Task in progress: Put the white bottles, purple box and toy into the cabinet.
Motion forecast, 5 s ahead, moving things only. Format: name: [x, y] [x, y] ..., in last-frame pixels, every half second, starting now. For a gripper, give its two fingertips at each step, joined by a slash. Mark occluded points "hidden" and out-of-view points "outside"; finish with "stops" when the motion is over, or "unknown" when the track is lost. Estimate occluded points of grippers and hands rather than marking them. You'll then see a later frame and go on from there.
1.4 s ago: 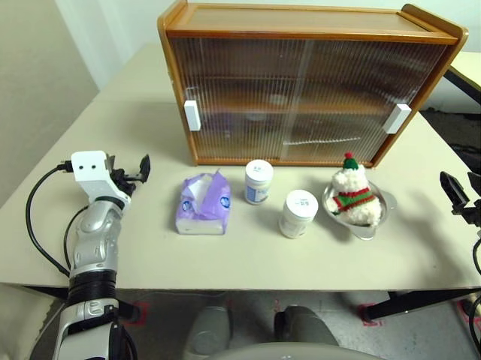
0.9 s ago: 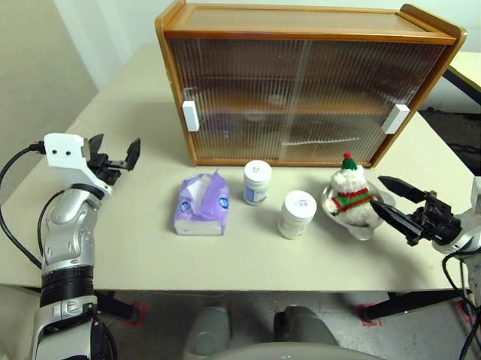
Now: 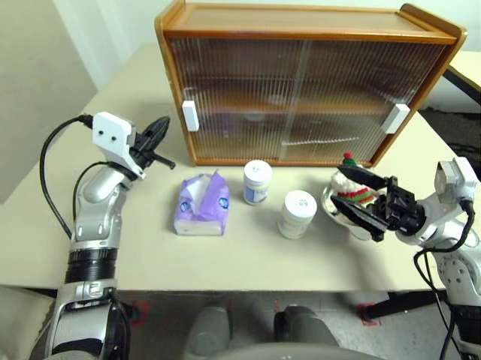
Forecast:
ribbed glass sliding door: [240, 97] [261, 98] [282, 98] [302, 98] [295, 97] [291, 97] [307, 97] [322, 97] [323, 96] [325, 96] [327, 95]
ribbed glass sliding door: [351, 100] [350, 99] [349, 99] [346, 99] [333, 97] [324, 96] [330, 97] [331, 97] [329, 96] [331, 96] [334, 95]
purple tissue pack: [202, 205] [202, 205] [202, 205] [201, 205] [194, 207] stops
white bottle with blue label: [257, 182] [256, 182] [256, 182] [255, 182] [247, 182] stops
white bottle with pale label: [297, 214] [296, 214] [296, 213] [295, 213] [287, 211] [282, 210] [284, 210] stops
left gripper: [167, 116]/[170, 118] [192, 116]/[195, 117] [218, 115]/[220, 117] [240, 115]/[243, 117] [242, 115]/[245, 117] [241, 113]/[244, 116] [247, 109]/[249, 112] [261, 108]/[263, 111] [236, 128]/[239, 132] [210, 168]/[212, 174] [183, 208]/[186, 217]
right gripper: [330, 196]/[337, 166] [327, 195]/[335, 165] [324, 194]/[332, 164] [322, 192]/[331, 163] [321, 192]/[331, 161] [320, 190]/[330, 160] [318, 189]/[329, 161] [318, 192]/[329, 164] [317, 195]/[327, 165] [315, 197]/[324, 166] [313, 199]/[320, 167]

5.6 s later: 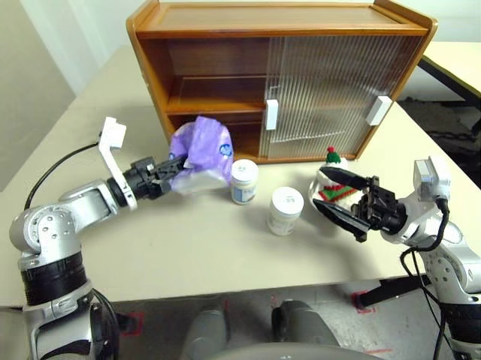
ribbed glass sliding door: [327, 95] [327, 95] [331, 95] [335, 96] stops
ribbed glass sliding door: [334, 95] [334, 95] [338, 95] [343, 96] stops
purple tissue pack: [201, 157] [221, 106] [207, 85] [224, 83] [227, 82] [235, 85] [240, 85] [238, 84] [232, 79] [226, 77] [224, 77]
left gripper: [186, 155]/[186, 163] [207, 108]/[208, 115] [197, 88]/[201, 94] [216, 84]/[220, 91] [218, 82]/[225, 86] [220, 81]/[237, 79] [224, 112]/[241, 115] [247, 105]/[251, 107] [239, 97]/[247, 99] [232, 90]/[246, 93] [222, 108]/[243, 116]
right gripper: [312, 200]/[319, 168] [309, 193]/[318, 161] [308, 185]/[325, 151] [299, 185]/[317, 151] [298, 176]/[319, 144] [294, 177]/[313, 143] [302, 179]/[316, 147] [308, 177]/[320, 145] [307, 181]/[319, 149] [306, 186]/[318, 153] [305, 188]/[316, 156]

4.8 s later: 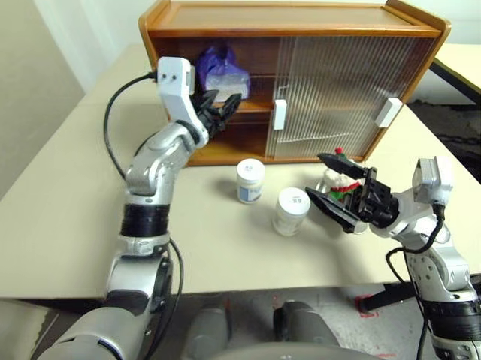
white bottle with blue label: [250, 182] [251, 181] [252, 181] [246, 174] [237, 164] [228, 154] [228, 140] [227, 133] [231, 132] [237, 131] [239, 130]
left gripper: [218, 90]/[241, 94] [227, 134]/[247, 148] [236, 178]/[252, 203] [234, 179]/[252, 202] [225, 168]/[246, 185] [215, 157]/[241, 168] [215, 148]/[240, 154] [214, 141]/[239, 146] [218, 139]/[243, 144] [224, 138]/[249, 143] [223, 138]/[252, 143]
right gripper: [305, 187]/[317, 155] [304, 190]/[315, 157] [303, 192]/[314, 159] [302, 194]/[312, 161] [301, 196]/[311, 163] [300, 198]/[309, 165] [298, 196]/[310, 165] [289, 199]/[303, 169] stops

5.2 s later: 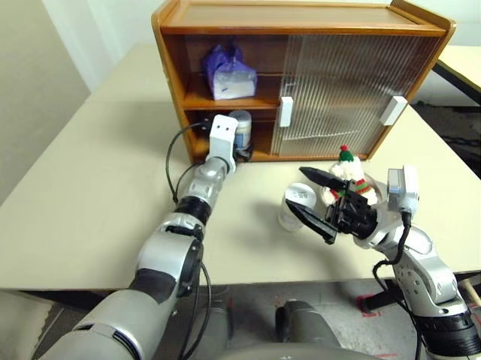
white bottle with blue label: [240, 130] [240, 130] [241, 130] [243, 129] [248, 129] [257, 128] stops
white bottle with pale label: [297, 207] [297, 207] [297, 207] [297, 207] [297, 207] [297, 207] [292, 205] [293, 205] [295, 205] [296, 205] [238, 148]
left gripper: [221, 138]/[253, 144] [213, 139]/[235, 143] [222, 135]/[225, 136] [227, 131]/[230, 133] [233, 128]/[237, 130] [243, 128]/[247, 129] [249, 140]/[253, 142] [256, 181]/[269, 209] [280, 198]/[291, 229] [295, 202]/[304, 227] [227, 150]/[253, 159]
right gripper: [286, 199]/[299, 168] [283, 198]/[295, 166] [282, 198]/[294, 167] [281, 199]/[294, 168] [281, 200]/[294, 169] [282, 201]/[295, 170] [283, 202]/[298, 171] [289, 203]/[301, 172] [295, 200]/[309, 171] [294, 198]/[309, 170] [289, 195]/[304, 166]

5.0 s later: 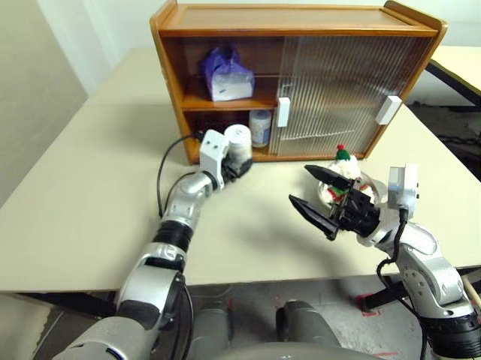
ribbed glass sliding door: [337, 94] [339, 94] [338, 94] [336, 94] [336, 94] [336, 94] [337, 94] [335, 94] [332, 94] [317, 93] [302, 92]
ribbed glass sliding door: [343, 94] [346, 94] [345, 94] [343, 94] [343, 94] [343, 94] [344, 94] [342, 94] [341, 94] [333, 93] [326, 92]
purple tissue pack: [228, 76] [230, 75] [228, 75] [226, 75] [226, 75] [226, 75] [228, 76] [226, 76] [225, 77] [219, 77] [213, 78]
white bottle with blue label: [260, 128] [261, 128] [260, 128] [258, 128] [258, 128] [258, 128] [260, 128] [259, 128] [258, 128] [253, 129] [249, 129]
white bottle with pale label: [238, 148] [229, 139] [224, 133] [222, 131] [226, 131] [229, 131] [231, 131] [230, 132] [229, 132] [224, 133] [219, 133]
left gripper: [227, 150]/[253, 159] [217, 143]/[243, 149] [211, 139]/[237, 143] [210, 137]/[236, 141] [205, 132]/[239, 136] [210, 140]/[245, 144] [220, 156]/[248, 160] [271, 148]/[279, 154] [296, 122]/[300, 124] [279, 114]/[283, 116] [262, 105]/[266, 107]

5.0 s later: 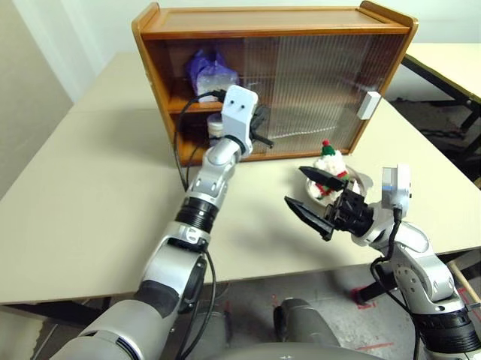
ribbed glass sliding door: [302, 92] [261, 94] [228, 96] [217, 96] [224, 94] [234, 92] [231, 92] [232, 92] [229, 92] [229, 92] [223, 94]
ribbed glass sliding door: [326, 92] [326, 92] [326, 92] [326, 92] [337, 92] [351, 92] [346, 91] [347, 91] [344, 91] [344, 91] [309, 91]
purple tissue pack: [213, 78] [213, 78] [213, 78] [213, 78] [218, 77] [227, 75] [225, 76] [225, 76] [223, 76] [223, 76] [217, 77]
white bottle with blue label: [249, 129] [249, 129] [249, 129] [249, 129] [253, 130] [261, 129] [259, 129] [259, 129] [257, 130] [257, 130] [252, 130]
white bottle with pale label: [219, 133] [219, 133] [219, 133] [219, 133] [224, 133] [231, 132] [228, 132] [228, 132] [228, 133] [228, 133] [222, 133]
left gripper: [262, 105]/[266, 107] [228, 104]/[232, 106] [192, 107]/[195, 109] [185, 110]/[189, 112] [189, 143]/[217, 161] [192, 164]/[214, 192] [197, 170]/[217, 200] [201, 176]/[219, 208] [213, 182]/[231, 216] stops
right gripper: [284, 196]/[298, 167] [283, 197]/[297, 168] [283, 199]/[295, 169] [283, 197]/[296, 168] [330, 160]/[346, 142] [386, 119]/[390, 117] [428, 111]/[433, 109] [410, 116]/[413, 114] [407, 116]/[410, 114] [396, 111]/[399, 109] [366, 102]/[369, 100]

